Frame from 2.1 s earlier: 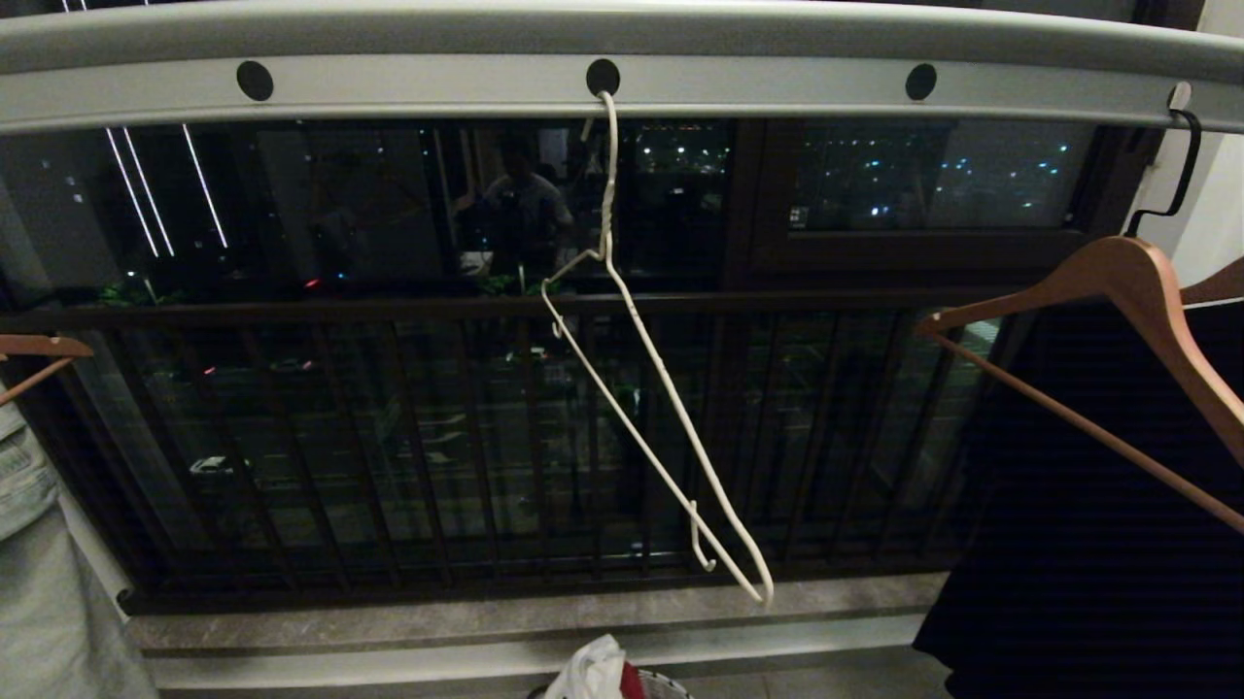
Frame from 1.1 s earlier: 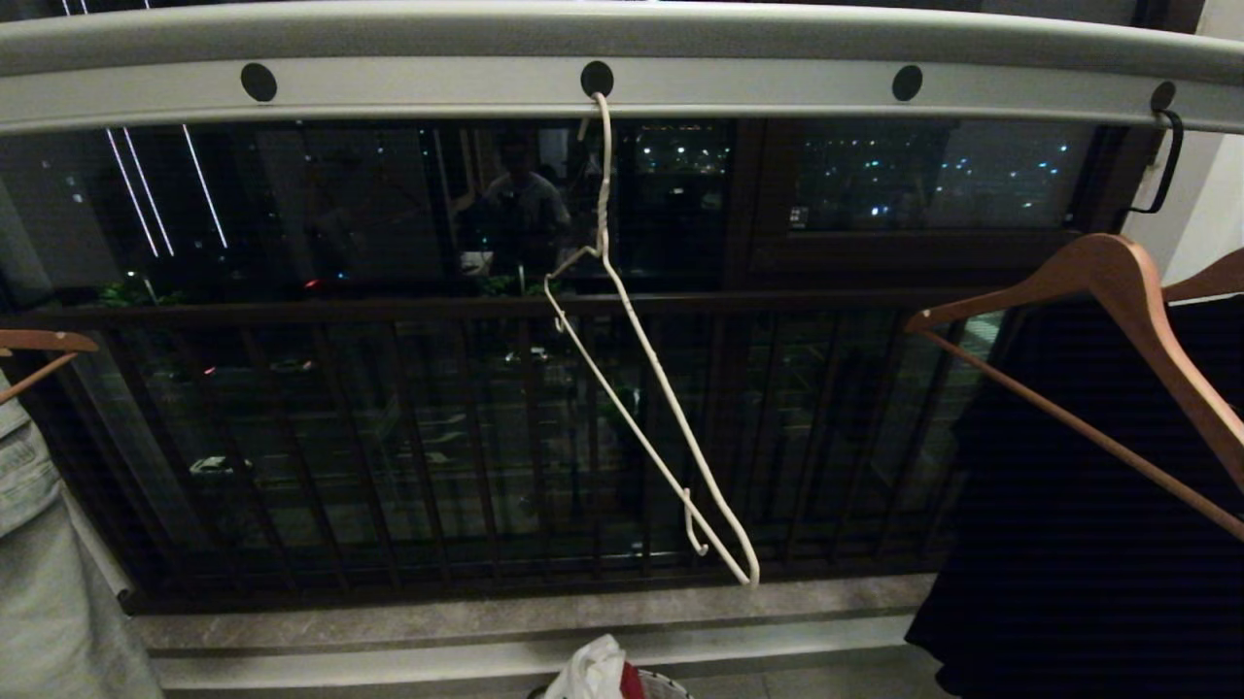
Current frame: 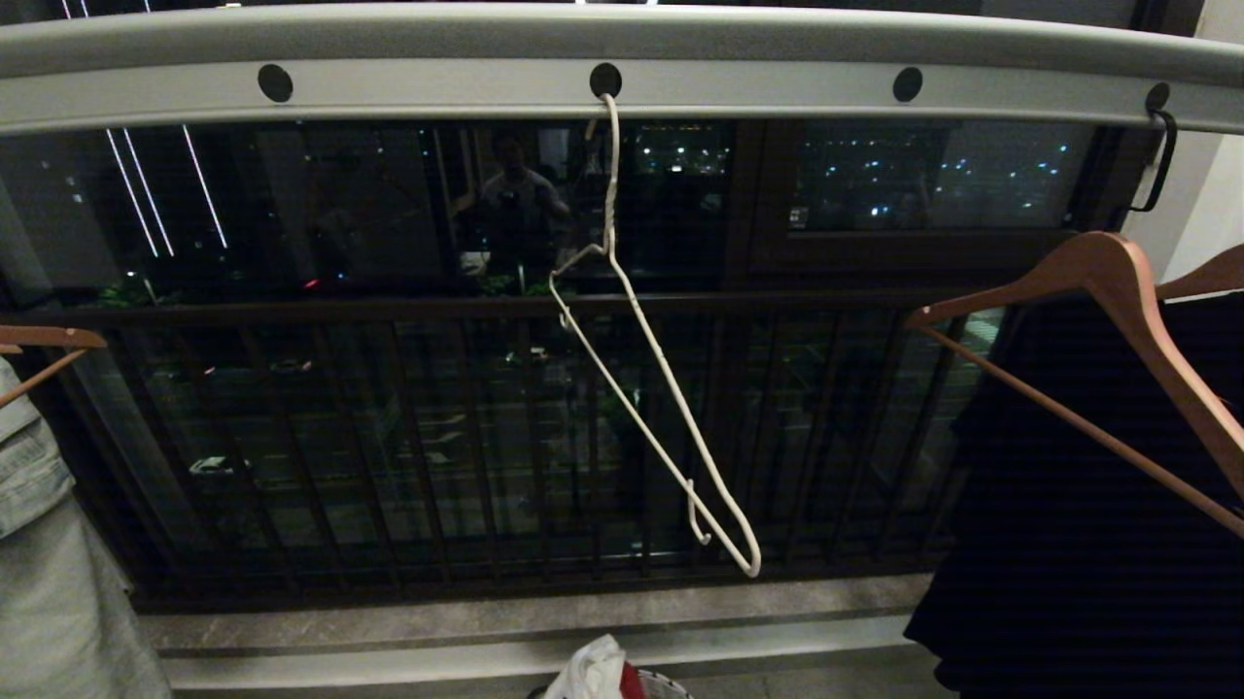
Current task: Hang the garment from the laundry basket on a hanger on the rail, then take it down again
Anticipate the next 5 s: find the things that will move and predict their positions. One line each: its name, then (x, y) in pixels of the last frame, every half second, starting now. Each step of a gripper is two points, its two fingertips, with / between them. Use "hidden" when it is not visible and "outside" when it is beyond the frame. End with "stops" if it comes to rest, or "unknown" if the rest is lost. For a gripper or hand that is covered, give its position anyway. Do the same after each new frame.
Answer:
white wire hanger: (643, 346) (642, 352) (642, 355) (636, 353) (637, 349) (641, 349) (643, 348) (641, 344) (640, 340) (676, 340) (681, 337)
robot's right gripper: outside outside (1072, 370)/(1072, 370) (833, 377)/(835, 376) (661, 353)/(722, 332) (569, 389)/(683, 349) (594, 400)/(707, 358) (587, 429)/(699, 379) (627, 412)/(659, 396) (639, 401)/(656, 392) (640, 397)/(658, 388)

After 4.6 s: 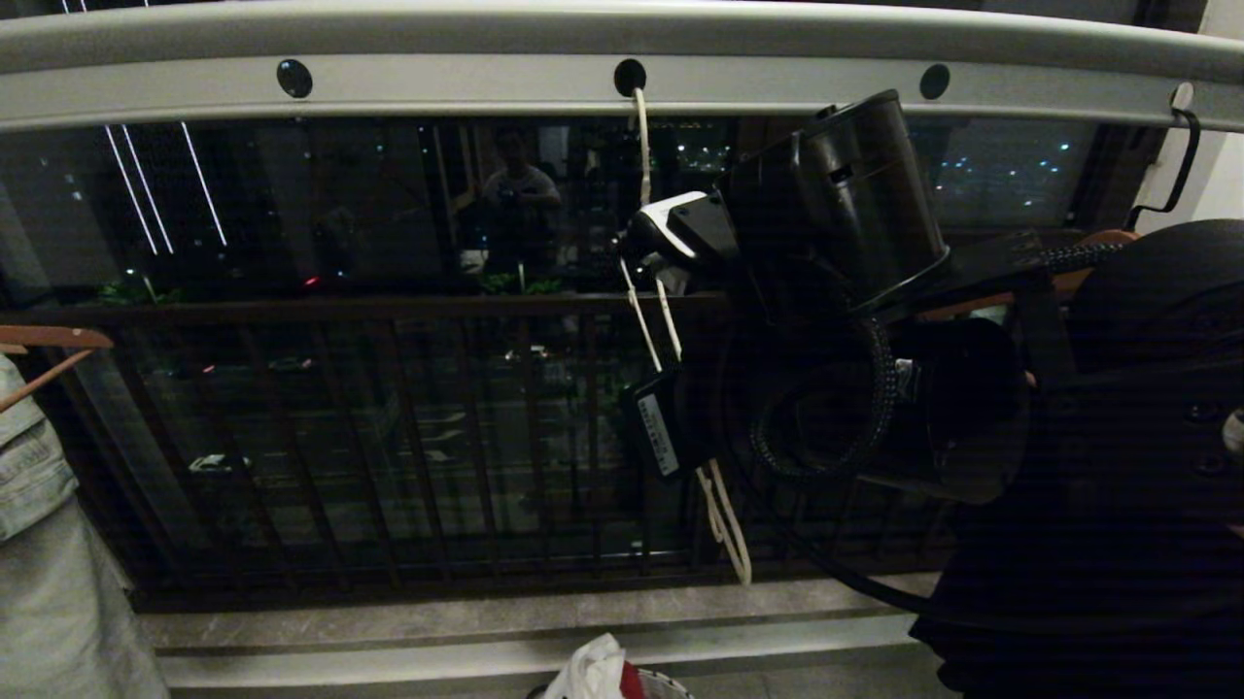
white wire hanger: (676, 340) (682, 336) (673, 332) (637, 324) (627, 312) (666, 325) (777, 367) (865, 431) (871, 441) (832, 414) (787, 460)
robot's right gripper: (639, 400)/(657, 391) (641, 395)/(659, 386) (646, 392)/(651, 389) (644, 384)/(649, 381) (650, 371)/(656, 368) (683, 376)/(689, 373) (794, 428)/(800, 424) (901, 483)/(905, 479) (908, 509)/(911, 505) (863, 443)/(866, 440) (831, 512)/(833, 508)

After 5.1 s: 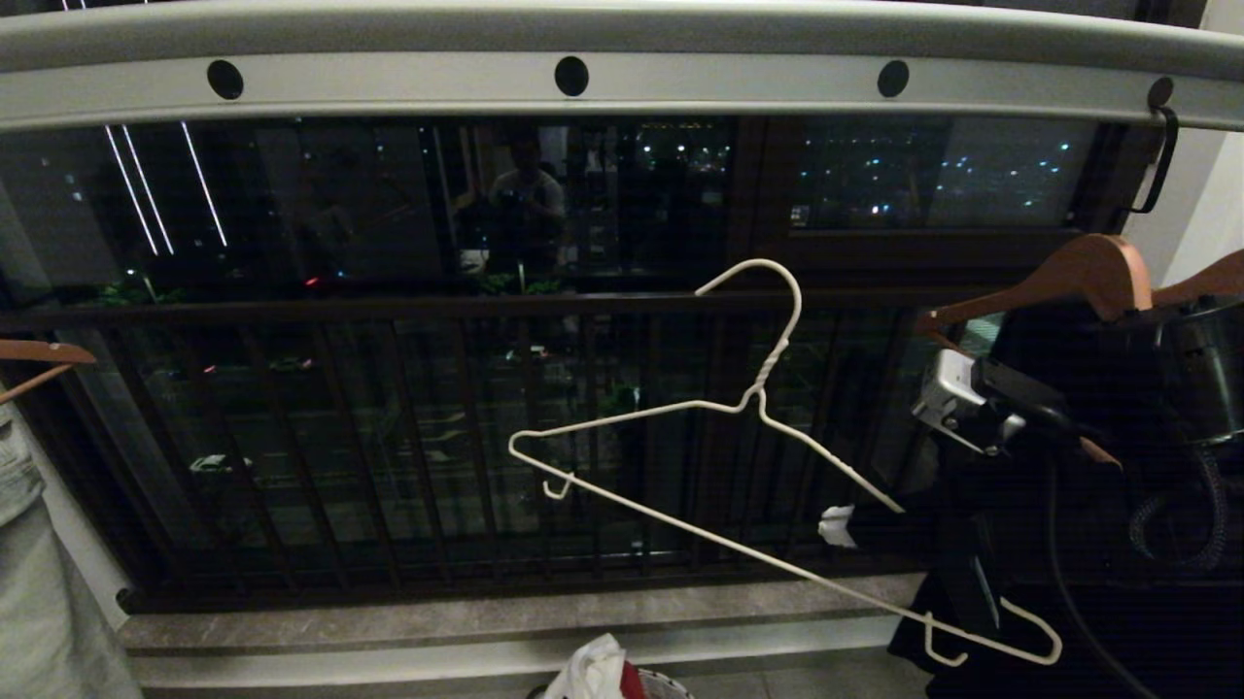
white printed T-shirt: (573, 697) (574, 697) (575, 697) (576, 694) (577, 689) (577, 682) (577, 662) (575, 639) (574, 617) (572, 602) (571, 597)

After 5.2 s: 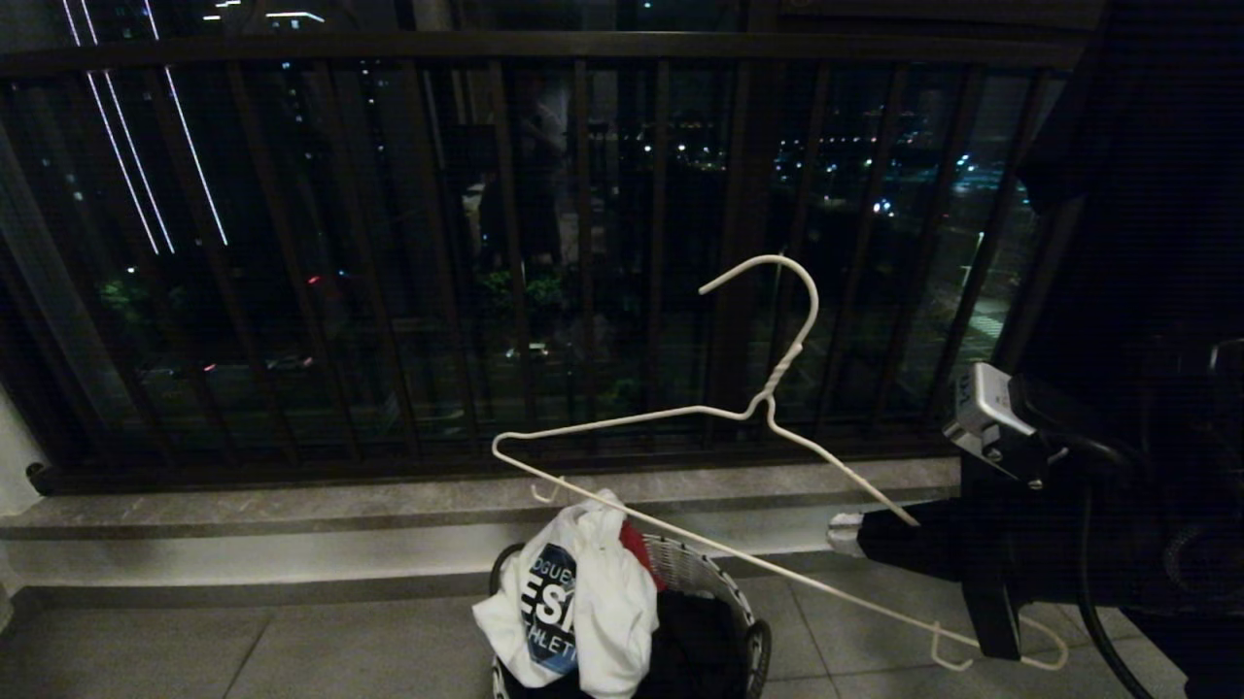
white wire hanger: (777, 480) (775, 475) (772, 470) (770, 466) (776, 462) (782, 455) (784, 448) (787, 443) (795, 436) (803, 429) (809, 423)
white printed T-shirt: (571, 596) (571, 596) (571, 596) (571, 596) (571, 596) (571, 595) (571, 585) (569, 567) (567, 550) (564, 537) (561, 526)
robot's right gripper: (836, 540)/(837, 535) (833, 542)/(834, 537) (823, 546)/(824, 541) (826, 524)/(827, 519) (830, 519)/(831, 515) (835, 513)/(837, 508) (838, 507)/(840, 503) (843, 503)/(844, 499) (847, 500)/(848, 496) (853, 495)/(854, 491) (856, 492)/(858, 488)

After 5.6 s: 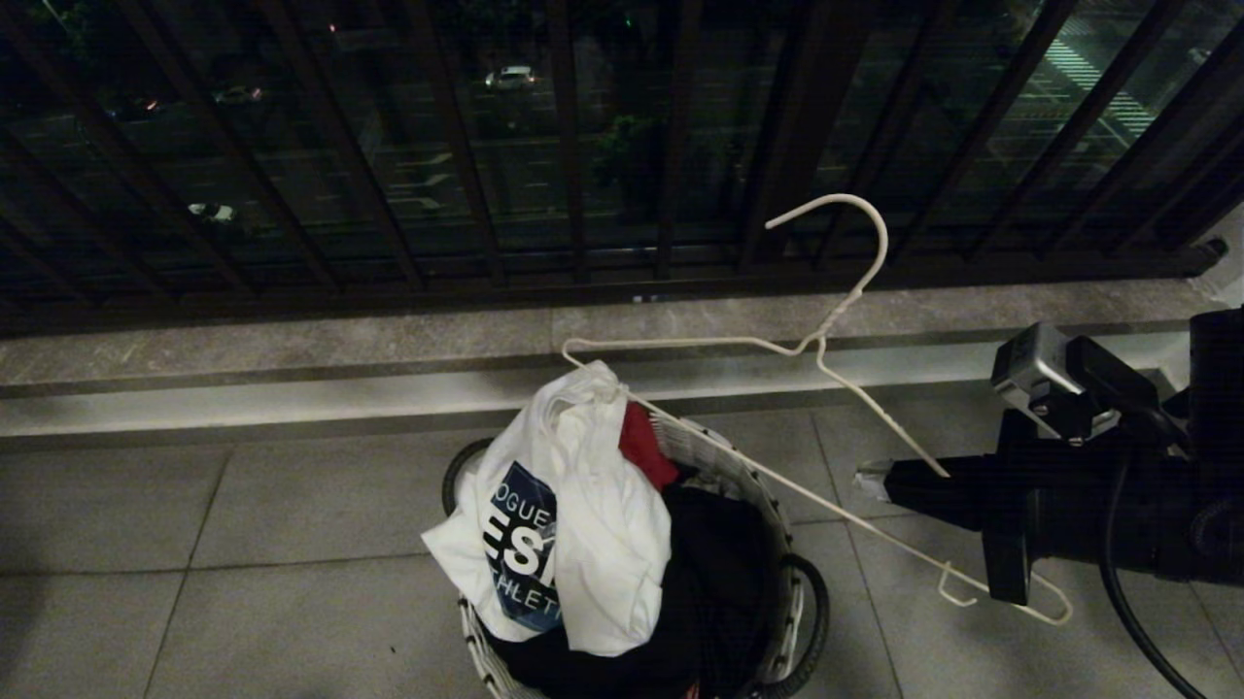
white wire hanger: (816, 415) (817, 417) (822, 388) (845, 353) (868, 319) (892, 285) (897, 277) stops
robot's left gripper: outside outside outside (159, 642)/(163, 644) (370, 503)/(373, 505) (526, 412)/(529, 413) (551, 377)/(576, 387) (557, 363)/(614, 390) (544, 352)/(608, 393) (511, 305)/(585, 345) (493, 325)/(568, 368)
robot's right gripper: (863, 487)/(864, 483) (859, 489)/(861, 485) (861, 461)/(863, 457) (882, 439)/(884, 435) (897, 392)/(899, 389) (918, 364)/(920, 361) stops

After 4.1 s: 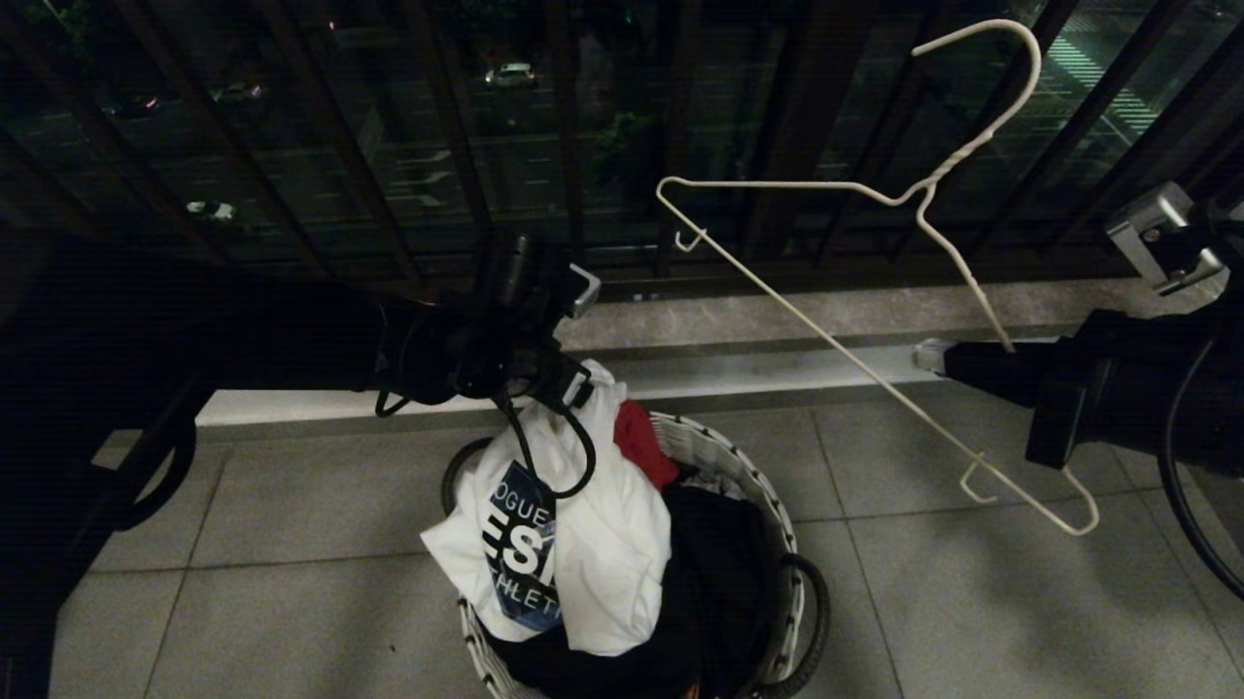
white wire hanger: (900, 278) (900, 278) (900, 278) (900, 278) (900, 278) (900, 278) (900, 278) (901, 276) (892, 284) (880, 294) (877, 297)
robot's left gripper: (532, 342)/(597, 384) (503, 301)/(579, 342) (494, 332)/(569, 375) (502, 345)/(575, 389) (503, 339)/(574, 384) (485, 336)/(555, 381) (500, 345)/(538, 369) (512, 348)/(515, 349) (482, 338)/(487, 340) (478, 356)/(482, 358) (483, 364)/(487, 365)

